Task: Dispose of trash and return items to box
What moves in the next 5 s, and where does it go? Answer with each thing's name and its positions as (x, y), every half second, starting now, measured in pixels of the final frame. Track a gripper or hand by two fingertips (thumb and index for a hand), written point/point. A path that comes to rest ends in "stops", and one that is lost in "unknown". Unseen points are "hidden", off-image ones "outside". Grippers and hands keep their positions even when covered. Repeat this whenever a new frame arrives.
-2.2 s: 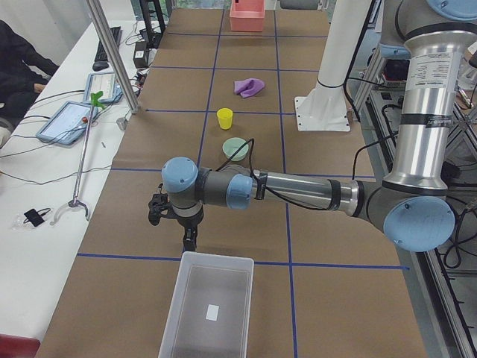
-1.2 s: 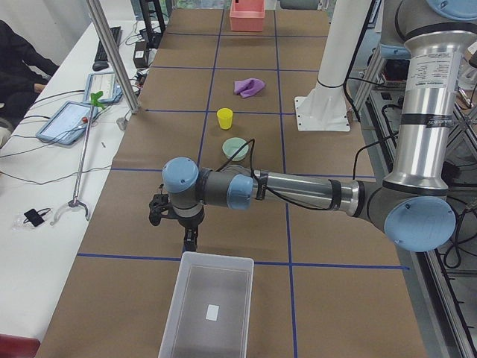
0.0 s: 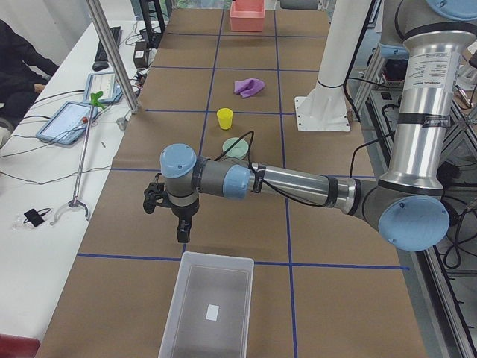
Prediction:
pale green bowl: (236, 148) hidden hidden hidden (236, 148) (236, 148) (235, 148) (232, 146) (219, 142) (207, 151) (193, 205)
robot's left gripper: (186, 240)/(191, 215) (185, 234)/(190, 209) (197, 189)/(198, 169) (222, 159)/(222, 142) (229, 161)/(228, 145) (234, 165)/(232, 149) (235, 164)/(234, 154) (236, 154)/(236, 154) (228, 144)/(228, 144) (206, 160)/(206, 159) (198, 221)/(197, 221)
robot's right gripper: (235, 1)/outside (234, 1)/outside (234, 1)/outside (234, 1)/outside (234, 1)/outside (234, 2)/outside (234, 2)/outside (234, 2)/outside (232, 8)/(233, 3) (228, 25)/(229, 20) (230, 47)/(229, 41)

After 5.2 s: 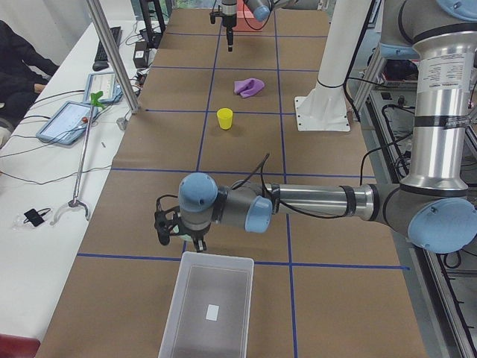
pale green bowl: (188, 227) (186, 253) (186, 264) hidden hidden hidden hidden (216, 292) stops
purple cloth: (249, 87) (249, 87) (249, 87) (249, 84) (249, 81) (249, 77) (246, 68) (243, 59) (240, 45) (237, 26) (234, 9)
robot's left gripper: (195, 251)/(195, 251) (196, 279)/(196, 278) (194, 285)/(194, 285) (196, 293)/(196, 292) (204, 306)/(203, 305) (210, 305)/(210, 305) (217, 298)/(217, 298) (220, 306)/(219, 293) (210, 301)/(210, 272) (191, 262)/(192, 234) (186, 200)/(184, 175)
robot's right gripper: (233, 58)/(232, 51) (242, 81)/(241, 73) (246, 87)/(245, 80) (248, 88)/(248, 83) (251, 80)/(251, 79) (249, 68)/(249, 68) (245, 59)/(245, 59) (241, 47)/(241, 47) (233, 27)/(233, 27) (233, 11)/(233, 11) outside

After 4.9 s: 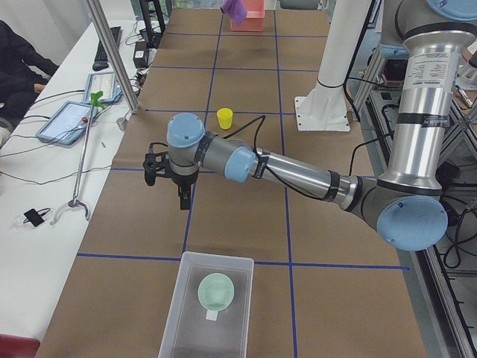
yellow cup: (225, 119) (225, 119) (225, 119) (225, 119) (225, 119) (225, 119) (225, 116) (226, 111) (225, 107) (203, 121) (183, 133)
purple cloth: (234, 10) (237, 7) (239, 4) (243, 6) (247, 12) stops
robot's left gripper: (184, 207)/(183, 182) (198, 154)/(194, 134) (214, 134)/(209, 117) (219, 131)/(214, 114) (228, 125)/(223, 110) (230, 129)/(226, 115) (231, 129)/(228, 119) (229, 122)/(229, 121) (228, 112)/(228, 112) (204, 122)/(204, 121) (179, 160)/(179, 160)
robot's right gripper: outside outside outside outside outside outside outside outside outside (240, 9)/(241, 4) (241, 12)/(241, 5)

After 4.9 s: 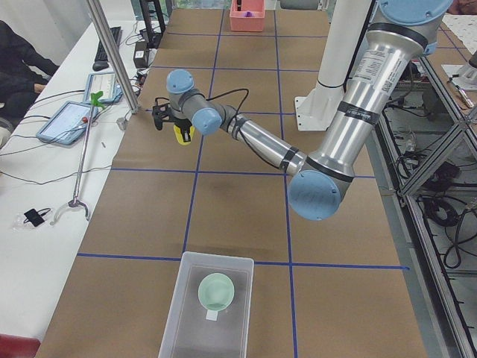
yellow cup: (183, 133) hidden hidden hidden hidden hidden hidden hidden hidden (210, 344) (210, 344)
robot's left gripper: (181, 153)/(181, 152) (177, 214)/(177, 213) (186, 285)/(185, 285) (198, 317)/(197, 316) (206, 338)/(206, 337) (212, 347)/(212, 346) (216, 351)/(215, 350) outside/(216, 345) (212, 354)/(201, 322) (183, 310)/(178, 277) (175, 242)/(178, 215)
robot's right gripper: (241, 12)/(241, 5) (242, 8)/(242, 0) (243, 4)/outside stops

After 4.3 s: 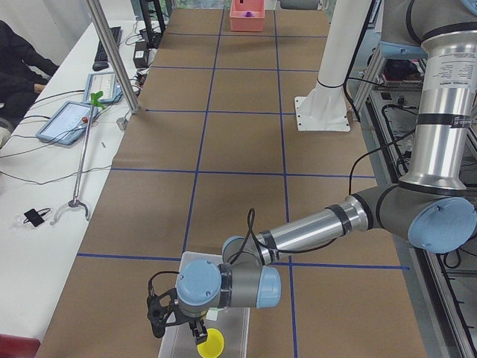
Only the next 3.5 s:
person's hand: outside outside outside (62, 67)/(65, 67) (93, 44)/(99, 43) (97, 42)/(103, 40) (92, 44)/(98, 44) (66, 56)/(72, 57)
robot's left gripper: (197, 334)/(188, 301) (174, 273)/(174, 242) (179, 230)/(184, 205) (186, 228)/(189, 203) (197, 242)/(201, 216) (205, 252)/(208, 226) stops

